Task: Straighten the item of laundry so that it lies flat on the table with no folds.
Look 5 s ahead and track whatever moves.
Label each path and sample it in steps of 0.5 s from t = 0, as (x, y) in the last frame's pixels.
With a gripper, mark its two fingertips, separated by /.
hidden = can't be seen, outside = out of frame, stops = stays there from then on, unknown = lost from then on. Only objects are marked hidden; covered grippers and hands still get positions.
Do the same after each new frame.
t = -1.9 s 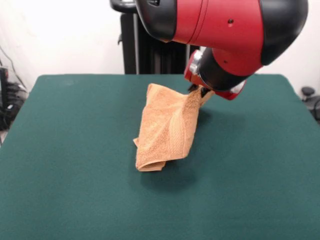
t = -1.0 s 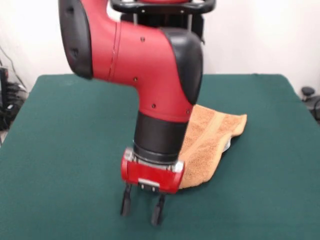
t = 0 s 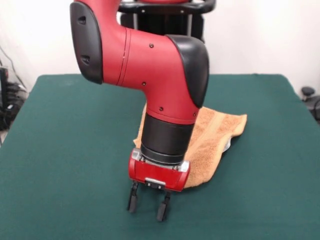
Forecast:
orange towel: (183, 137) (183, 136) (183, 136) (183, 136) (183, 136) (183, 136) (183, 136) (183, 136) (183, 131) (184, 137) (184, 139)
gripper: (157, 221)/(135, 215) (158, 188)/(139, 179) (162, 177)/(142, 166) (179, 183)/(157, 173) (181, 183)/(159, 173) (183, 200)/(161, 190) (185, 218)/(164, 209) (188, 210)/(168, 201) (202, 163)/(182, 154) (207, 145)/(186, 136) (208, 153)/(186, 145)

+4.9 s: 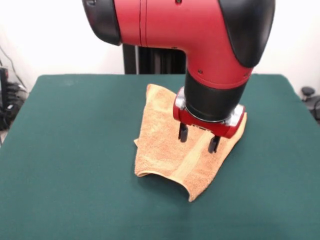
gripper: (208, 151)/(187, 142) (205, 166)/(184, 158) (205, 200)/(183, 193) (207, 219)/(185, 212) (207, 218)/(185, 211) (205, 184)/(183, 176) (209, 162)/(185, 153) (210, 159)/(186, 149) (210, 151)/(187, 143) (210, 140)/(188, 132) (212, 168)/(189, 161)

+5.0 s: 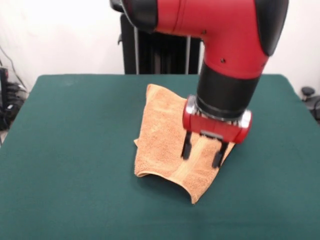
orange towel: (184, 140) (184, 143) (185, 145) (187, 146) (187, 146) (187, 146) (187, 145) (188, 144) (189, 143) (193, 142) (202, 143)
gripper: (212, 172)/(189, 165) (218, 201)/(197, 196) (217, 209)/(195, 203) (213, 208)/(212, 208) (213, 208)/(212, 208) (213, 208)/(213, 208) (214, 206)/(214, 206) (215, 202)/(214, 202) (215, 201)/(215, 201) (232, 199)/(231, 199) (265, 197)/(265, 197)

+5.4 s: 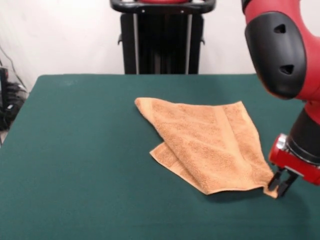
orange towel: (208, 146) (213, 150) (218, 152) (221, 153) stops
gripper: (277, 196)/(277, 196) (286, 197)/(286, 197) (293, 199)/(293, 199) (299, 199)/(299, 199) (303, 201)/(295, 193) outside/(304, 196) (266, 182)/(251, 163) (180, 145)/(170, 125) (150, 136)/(139, 118) (163, 156)/(149, 139) (170, 165)/(157, 150)

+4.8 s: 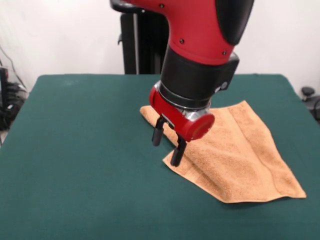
gripper: (170, 164)/(156, 148) (171, 172)/(157, 157) (185, 182)/(170, 168) (189, 185)/(175, 171) (200, 187)/(185, 173) (214, 187)/(198, 174) (198, 204)/(183, 191) (194, 210)/(179, 197) (194, 203)/(179, 190) (192, 175)/(178, 163) (197, 174)/(182, 162)

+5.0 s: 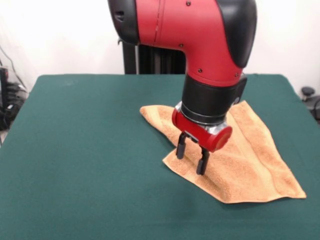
orange towel: (222, 153) (222, 153) (222, 154) (221, 155) (221, 155) (219, 157) (212, 164) (207, 167) stops
gripper: (194, 174)/(180, 161) (206, 172)/(190, 160) (199, 179)/(184, 168) (187, 187)/(173, 177) (187, 187)/(173, 177) (184, 189)/(170, 179) (170, 196)/(156, 186) (164, 199)/(149, 190) (164, 199)/(149, 191) (164, 198)/(149, 190) (163, 194)/(148, 186)

